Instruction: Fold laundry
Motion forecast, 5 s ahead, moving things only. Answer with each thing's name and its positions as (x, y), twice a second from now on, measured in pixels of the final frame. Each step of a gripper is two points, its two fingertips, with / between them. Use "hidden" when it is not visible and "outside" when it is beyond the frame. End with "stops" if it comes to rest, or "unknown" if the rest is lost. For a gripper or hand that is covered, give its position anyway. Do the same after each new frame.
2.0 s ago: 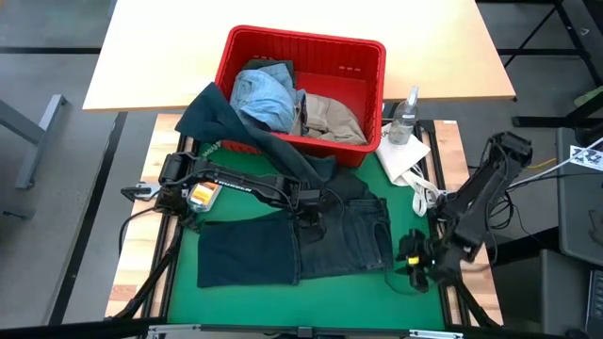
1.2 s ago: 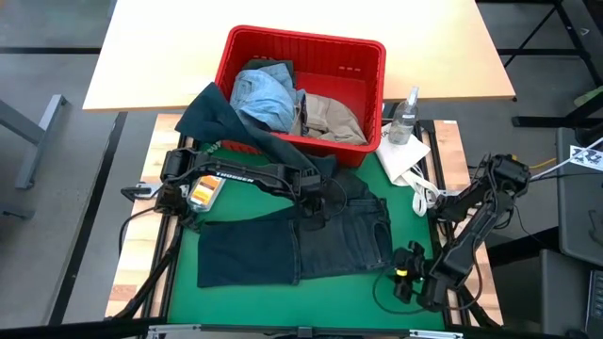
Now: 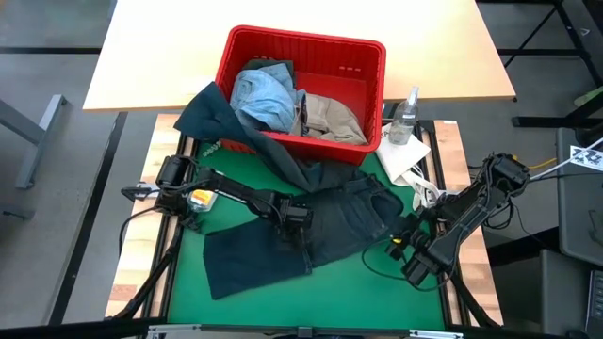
left gripper: (282, 250)/(294, 250) (274, 250)/(286, 250) (264, 250)/(277, 251) (262, 252)/(275, 253) (259, 262)/(272, 261) (248, 275)/(260, 272) (233, 291)/(244, 286) (220, 300)/(230, 294) (208, 295)/(218, 289) (199, 293)/(210, 286) (200, 296)/(210, 289)
right gripper: (389, 236)/(397, 225) (393, 230)/(398, 219) (390, 233)/(395, 221) (385, 234)/(391, 223) (380, 234)/(388, 221) (379, 234)/(387, 220) (377, 235)/(386, 223) (375, 236)/(384, 226) stops

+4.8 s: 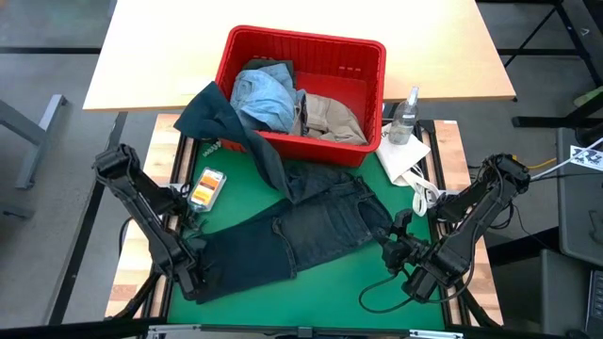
left gripper: (199, 296)/(209, 289) (202, 297)/(212, 290) (206, 297)/(215, 291) (206, 298)/(215, 292) (206, 299)/(215, 294) (209, 303)/(218, 297) (206, 307)/(215, 301) (204, 306)/(213, 300) (207, 300)/(216, 294) (209, 293)/(219, 287) (212, 282)/(222, 276)
right gripper: (373, 234)/(381, 228) (373, 234)/(381, 228) (373, 234)/(381, 228) (374, 235)/(381, 228) (375, 236)/(382, 229) (379, 237)/(386, 228) (379, 237)/(386, 228) (379, 237)/(386, 228) (379, 237)/(386, 228) (366, 235)/(371, 219) (357, 235)/(359, 218)

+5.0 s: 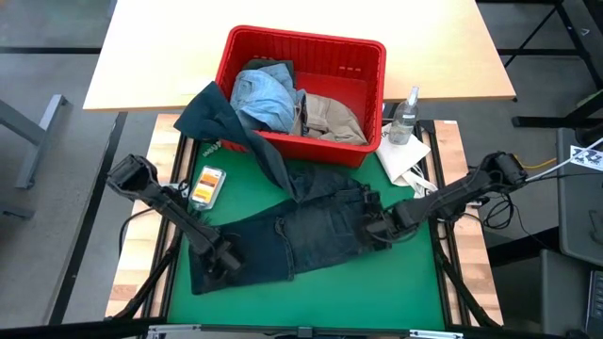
dark blue jeans: (284, 211) (286, 211) (288, 210) (291, 210) (292, 208) (292, 208) (290, 210) (292, 208) (297, 202) (303, 196) (305, 195)
left gripper: (212, 282)/(222, 276) (210, 284)/(220, 278) (207, 286)/(218, 279) (206, 288)/(216, 280) (208, 285)/(217, 278) (208, 281)/(215, 275) (206, 275)/(211, 271) (218, 264)/(222, 261) (251, 243)/(255, 240) (284, 223)/(288, 220) (308, 225)/(311, 223)
right gripper: (357, 235)/(359, 218) (359, 234)/(361, 219) (362, 233)/(363, 220) (364, 232)/(365, 221) (364, 232)/(365, 221) (362, 232)/(363, 221) (359, 232)/(360, 221) (356, 229)/(357, 218) (354, 221)/(354, 211) (352, 213)/(352, 204) (352, 210)/(351, 200)

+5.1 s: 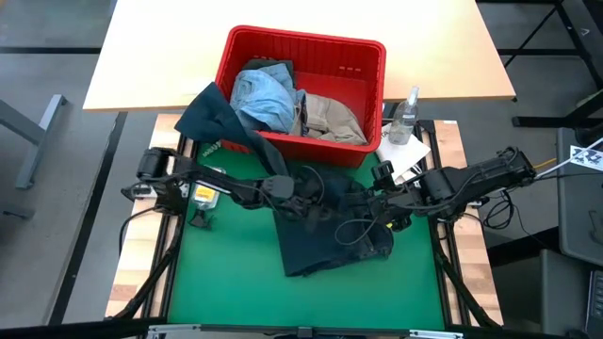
dark blue jeans: (305, 195) (305, 195) (309, 195) (309, 194) (309, 193) (309, 193) (305, 195) (296, 201) (287, 207) (282, 210) (282, 210)
left gripper: (312, 227)/(316, 225) (324, 234)/(328, 233) (345, 224)/(349, 221) (354, 219)/(357, 216) (359, 217)/(365, 212) (345, 225)/(353, 220) (320, 236)/(329, 232) (292, 247)/(301, 246) (264, 258)/(272, 259) (263, 263)/(272, 264) (268, 258)/(278, 260)
right gripper: (352, 209)/(351, 200) (352, 209)/(351, 200) (352, 209)/(351, 200) (352, 209)/(351, 200) (353, 209)/(352, 200) (358, 211)/(357, 201) (361, 213)/(360, 203) (362, 216)/(360, 205) (362, 219)/(361, 208) (362, 232)/(361, 220) (367, 249)/(369, 237)

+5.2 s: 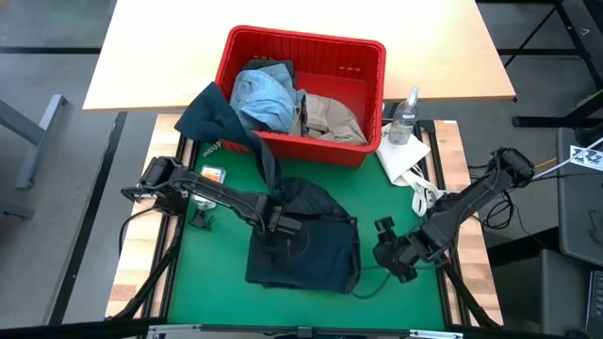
dark blue jeans: (282, 210) (282, 210) (282, 210) (280, 210) (274, 208) (267, 205) (265, 204) (265, 204) (265, 204) (267, 206) (272, 210)
left gripper: (268, 255)/(278, 257) (269, 261)/(280, 263) (269, 264)/(280, 266) (269, 264)/(280, 266) (276, 257)/(287, 257) (283, 250)/(293, 248) (297, 257)/(308, 255) (313, 271)/(323, 268) (311, 271)/(322, 268) (302, 267)/(314, 265) (281, 259)/(295, 261)
right gripper: (371, 255)/(374, 244) (363, 251)/(367, 241) (356, 254)/(359, 242) (351, 255)/(356, 240) (338, 249)/(342, 235) (325, 243)/(327, 229) (319, 237)/(320, 225) (317, 232)/(318, 223) (315, 230)/(316, 222) (316, 228)/(317, 221) (320, 227)/(321, 219)

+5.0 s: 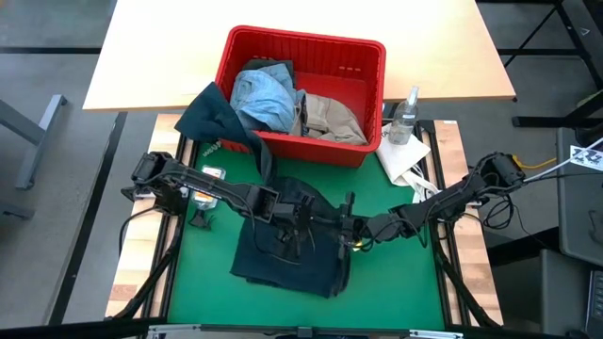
dark blue jeans: (272, 210) (272, 210) (272, 210) (272, 210) (262, 209) (254, 208) stops
left gripper: (281, 259)/(295, 261) (282, 258)/(296, 260) (285, 254)/(300, 255) (286, 254)/(300, 255) (296, 255)/(309, 253) (301, 257)/(313, 255) (301, 259)/(313, 257) (295, 262)/(308, 260) (287, 254)/(300, 255) (275, 252)/(288, 257) (268, 252)/(280, 258)
right gripper: (320, 227)/(321, 219) (332, 239)/(333, 225) (349, 249)/(347, 232) (345, 252)/(345, 235) (325, 249)/(325, 230) (315, 245)/(314, 225) stops

